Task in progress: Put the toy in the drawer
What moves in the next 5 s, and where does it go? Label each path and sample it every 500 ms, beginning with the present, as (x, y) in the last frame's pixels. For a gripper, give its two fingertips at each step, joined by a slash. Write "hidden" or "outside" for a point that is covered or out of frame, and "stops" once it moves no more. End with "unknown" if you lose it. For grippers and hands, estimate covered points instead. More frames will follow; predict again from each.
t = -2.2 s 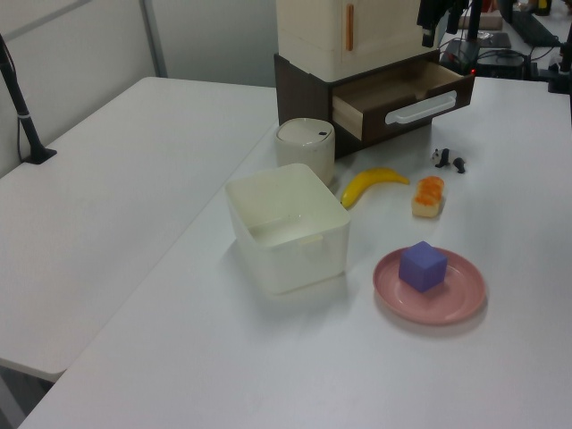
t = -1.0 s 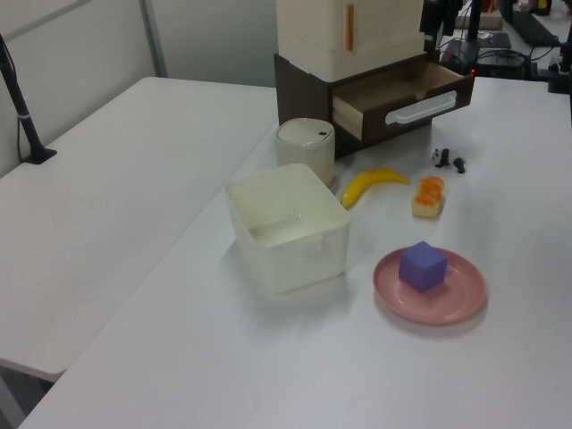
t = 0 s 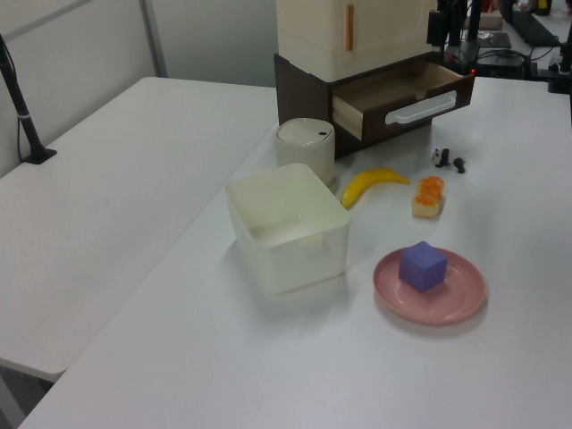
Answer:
black and white toy panda: (449, 160) (449, 160) (449, 160) (449, 160) (449, 160) (449, 160) (451, 157) (451, 154) (450, 152) (441, 146) (436, 148)
gripper: (453, 46)/(438, 62) (462, 72)/(449, 93) (465, 102)/(454, 127) (467, 125)/(456, 151) (461, 132)/(447, 157) (466, 133)/(452, 159) (467, 142)/(458, 159) (464, 146)/(459, 155) (462, 144)/(458, 153) (454, 136)/(450, 146) (450, 143)/(445, 153)

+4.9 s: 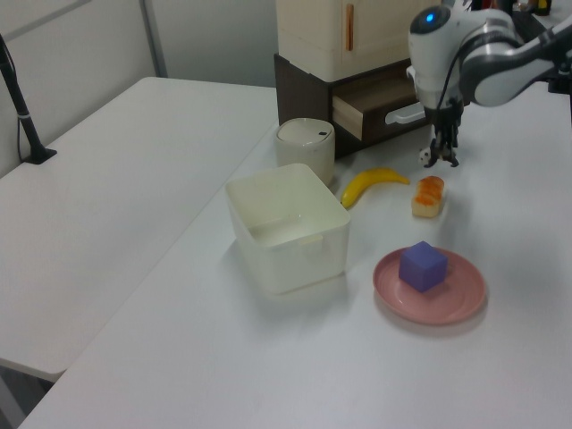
black and white toy panda: (439, 157) (420, 94) (426, 48) (414, 50) (397, 68) (388, 105) (393, 105) stops
gripper: (452, 147)/(448, 157) (437, 87)/(429, 94) (449, 42)/(441, 46) (430, 53)/(422, 56) (415, 64)/(407, 68) (424, 60)/(401, 71) (448, 46)/(424, 59) (473, 30)/(450, 43) (456, 32)/(433, 45) (440, 45)/(423, 61) (441, 44)/(427, 59)

